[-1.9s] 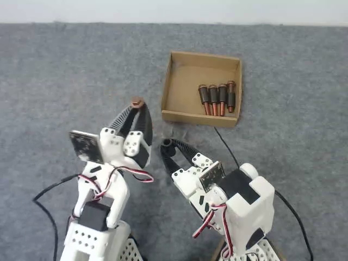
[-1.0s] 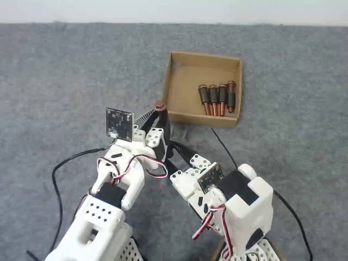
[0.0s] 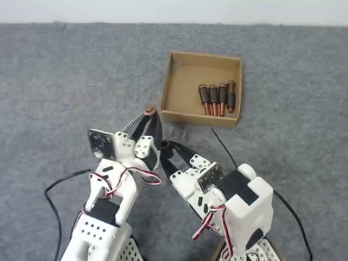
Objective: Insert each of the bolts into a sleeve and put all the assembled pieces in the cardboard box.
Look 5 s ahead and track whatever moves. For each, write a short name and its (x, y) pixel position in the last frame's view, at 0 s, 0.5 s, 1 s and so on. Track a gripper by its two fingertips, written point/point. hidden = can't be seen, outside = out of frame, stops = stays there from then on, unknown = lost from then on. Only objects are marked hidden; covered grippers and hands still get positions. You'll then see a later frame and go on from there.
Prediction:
copper bolt: (156, 122) (156, 122) (156, 123) (158, 126) (158, 126) (158, 126) (158, 129) (158, 129) (161, 130) (162, 133) (163, 136)
left gripper: (145, 114)/(156, 111) (146, 114)/(156, 111) (146, 115)/(157, 112) (148, 117)/(158, 114) (148, 117)/(158, 114) (148, 117)/(158, 114) (148, 121)/(158, 119) (148, 122)/(158, 120) (152, 122)/(162, 121) (154, 125)/(164, 124) (155, 128)/(165, 128)

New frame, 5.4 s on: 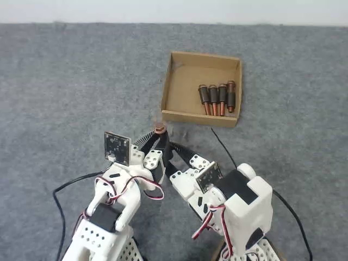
copper bolt: (164, 139) (166, 144) (168, 150) (169, 151) (174, 147) (182, 143) (197, 107) hidden (194, 82) (191, 91) (188, 102)
black sleeve: (167, 151) (168, 150) (168, 150) (169, 150) (173, 146) (181, 142) (196, 105) hidden hidden hidden (186, 99)
left gripper: (156, 131)/(165, 130) (157, 133)/(170, 133) (158, 135)/(174, 136) (154, 129)/(171, 131) (124, 125)/(140, 123) (103, 141)/(116, 140) (97, 153)/(109, 151) stops
right gripper: (161, 149)/(171, 143) (162, 148)/(172, 142) (162, 148)/(173, 142) (163, 147)/(173, 141) (166, 145)/(177, 139) (174, 140)/(186, 134) (189, 103)/(202, 99) (193, 73)/(205, 71) (190, 77)/(200, 75) (190, 87)/(202, 84) (194, 95)/(209, 91)

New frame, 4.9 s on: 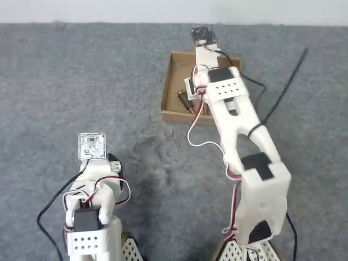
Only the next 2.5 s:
copper bolt: (186, 102) (195, 101) stops
black sleeve: (185, 99) (193, 97) stops
right gripper: (191, 94)/(206, 90) (209, 100)/(223, 97) (231, 152)/(246, 149) (240, 172)/(255, 171) (247, 181)/(260, 181) (252, 189)/(264, 190)

